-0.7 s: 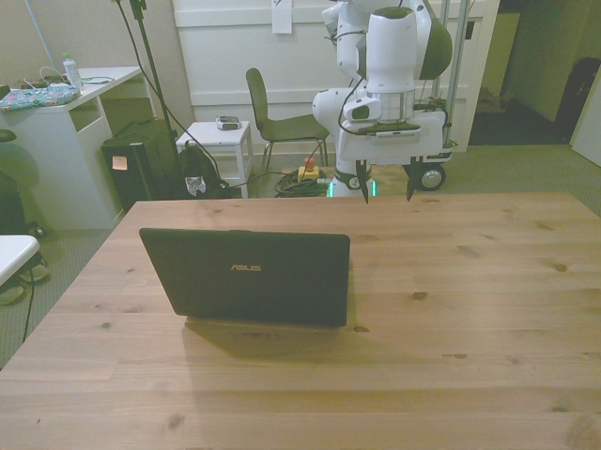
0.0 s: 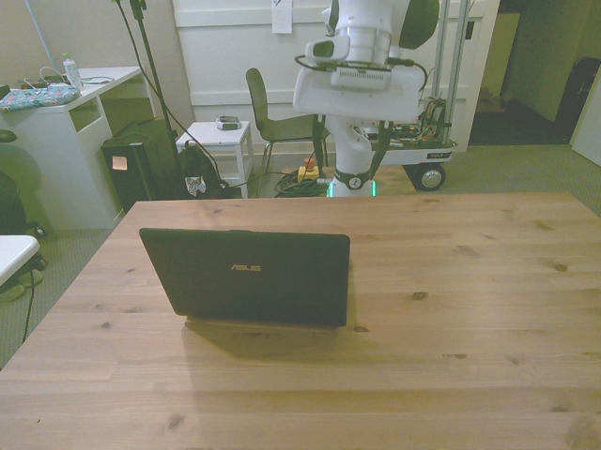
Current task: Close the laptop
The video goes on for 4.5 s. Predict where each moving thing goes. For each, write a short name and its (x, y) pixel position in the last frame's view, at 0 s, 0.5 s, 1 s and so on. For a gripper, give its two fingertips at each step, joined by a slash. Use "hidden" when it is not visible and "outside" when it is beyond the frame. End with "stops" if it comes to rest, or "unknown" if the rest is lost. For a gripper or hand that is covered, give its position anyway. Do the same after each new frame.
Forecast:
black ASUS laptop: (250, 277) (250, 277) (250, 277) (250, 277) (250, 277) (250, 276) (251, 274) (256, 274) (262, 276) (268, 278)
robot gripper: (321, 175)/(370, 179) (255, 196)/(309, 201) (188, 217)/(249, 224) (168, 244)/(226, 250) (185, 271)/(232, 275) (225, 274)/(251, 277) (249, 249)/(259, 250) (269, 241)/(273, 241) (288, 245)/(291, 245) (302, 247)/(305, 247)

